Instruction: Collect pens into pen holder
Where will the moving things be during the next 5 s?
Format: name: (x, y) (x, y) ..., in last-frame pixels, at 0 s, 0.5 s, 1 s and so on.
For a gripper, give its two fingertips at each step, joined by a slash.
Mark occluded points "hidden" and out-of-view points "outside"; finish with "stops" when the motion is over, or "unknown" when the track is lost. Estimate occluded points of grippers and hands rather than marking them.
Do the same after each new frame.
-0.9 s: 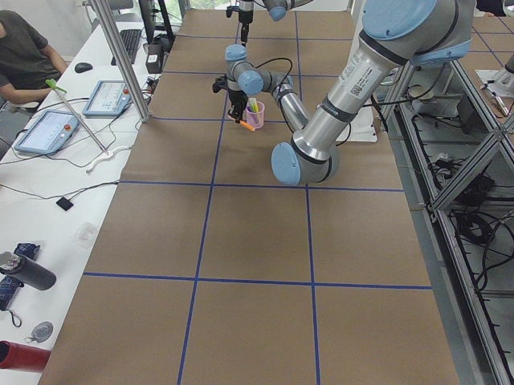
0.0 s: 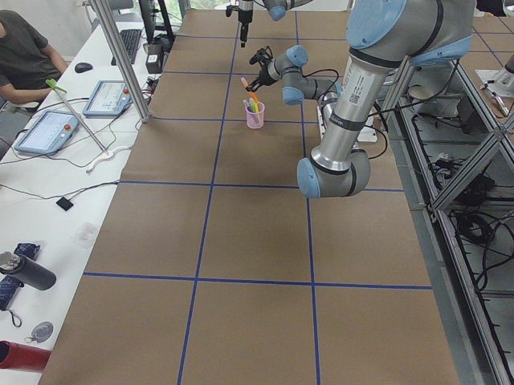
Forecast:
orange marker pen: (250, 91) (253, 95) (255, 97) (254, 100) (254, 111) hidden hidden (256, 111) stops
robot's left gripper: (245, 90)/(247, 88) (254, 94)/(256, 92) (253, 96)/(255, 94) (253, 97)/(254, 95) (250, 99)/(257, 92) (242, 98)/(249, 88) (226, 123)/(232, 113) (201, 159)/(208, 146) (199, 205)/(205, 189) (195, 226)/(200, 202) (191, 249)/(199, 224)
robot's right gripper: (243, 49)/(245, 44) (243, 48)/(245, 43) (244, 49)/(245, 44) (244, 49)/(245, 44) (244, 49)/(245, 44) (243, 49)/(245, 43) (243, 44)/(245, 37) (245, 26)/(246, 19) (246, 16)/(245, 10) (241, 13)/(241, 7) (240, 14)/(240, 8)

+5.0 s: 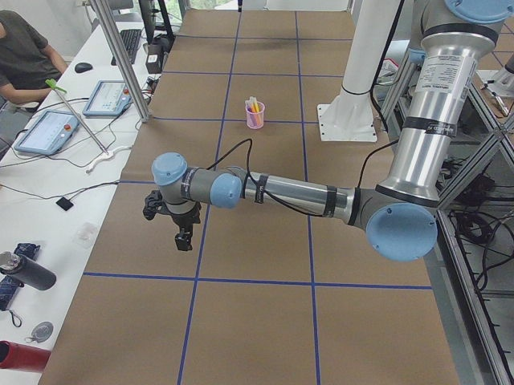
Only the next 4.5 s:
robot's left gripper: (191, 249)/(198, 224) (210, 257)/(214, 230) (221, 253)/(226, 226) (236, 259)/(239, 231) (235, 258)/(238, 230) (235, 261)/(238, 233) (235, 262)/(238, 234) stops
robot's right gripper: (240, 13)/(240, 8) (241, 16)/(240, 10) (245, 17)/(244, 11) (248, 15)/(247, 9) (249, 15)/(248, 8) (253, 13)/(251, 6) (254, 13)/(252, 6) (253, 13)/(252, 4) (255, 15)/(253, 7) (258, 17)/(255, 10)

